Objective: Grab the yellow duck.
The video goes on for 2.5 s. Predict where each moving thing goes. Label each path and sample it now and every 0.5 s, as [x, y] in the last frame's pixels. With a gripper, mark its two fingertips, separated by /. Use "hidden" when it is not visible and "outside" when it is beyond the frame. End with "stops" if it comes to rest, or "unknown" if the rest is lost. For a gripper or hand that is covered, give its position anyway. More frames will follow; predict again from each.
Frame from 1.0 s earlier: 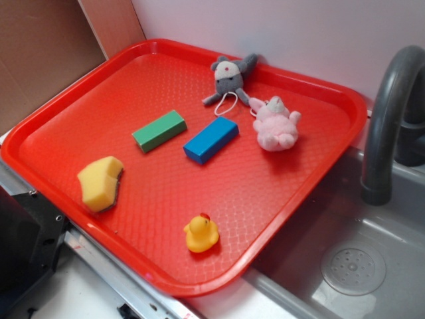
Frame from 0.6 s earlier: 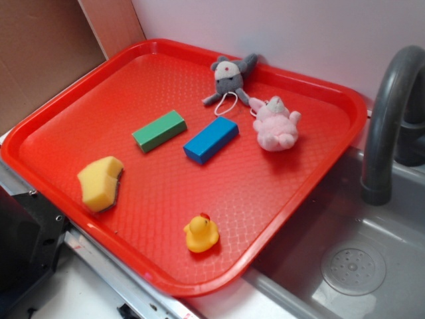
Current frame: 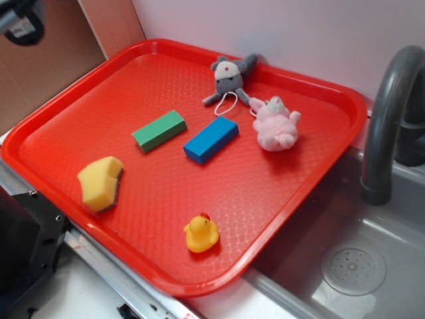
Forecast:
yellow rubber duck: [202, 233] [202, 233] [202, 233] [203, 233] [206, 234] [195, 184]
robot's right gripper: outside/[51, 25] [152, 44]/[110, 104] [210, 149]/[159, 198] [216, 206]/[166, 250] [226, 222]/[194, 258] [206, 179]/[191, 208]

